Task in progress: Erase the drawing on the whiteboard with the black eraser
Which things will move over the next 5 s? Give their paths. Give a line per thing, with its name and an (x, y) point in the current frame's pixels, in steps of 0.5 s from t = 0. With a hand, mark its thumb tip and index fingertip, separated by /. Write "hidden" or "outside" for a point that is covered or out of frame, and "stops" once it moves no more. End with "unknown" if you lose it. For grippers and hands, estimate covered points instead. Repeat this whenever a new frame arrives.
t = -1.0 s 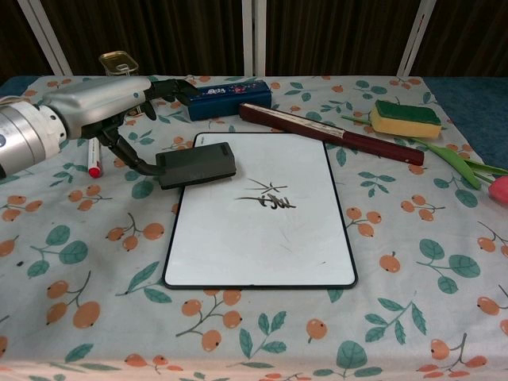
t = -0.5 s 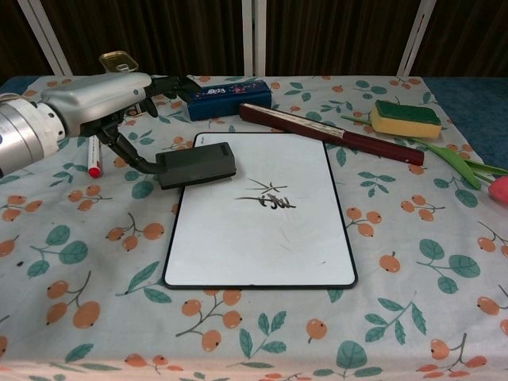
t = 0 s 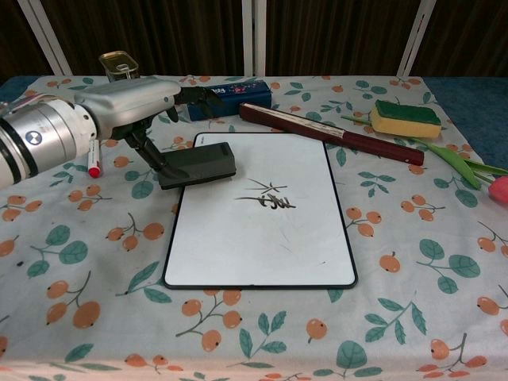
black eraser: (196, 165) (196, 165) (196, 165) (194, 169) (194, 168) (200, 169) (215, 166) (252, 214) (270, 209) (251, 175) (241, 161)
five-fingered robot hand: (189, 175)/(223, 103) (208, 178)/(229, 123) (211, 169)/(221, 135) (210, 173)/(216, 144) (206, 175)/(217, 145) (212, 176)/(224, 144) (226, 175)/(243, 138) (266, 230)/(285, 189) (280, 226)/(301, 188) (261, 187)/(275, 155) (252, 170)/(263, 140)

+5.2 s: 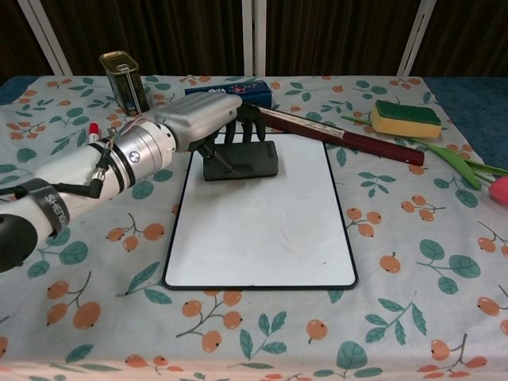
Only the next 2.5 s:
black eraser: (240, 160) (283, 201) (246, 204) (129, 164) (104, 172) (110, 175)
five-fingered robot hand: (251, 169)/(262, 140) (295, 215)/(310, 180) (257, 220)/(275, 182) (139, 175)/(152, 140) (114, 182)/(129, 145) (103, 186)/(128, 114)

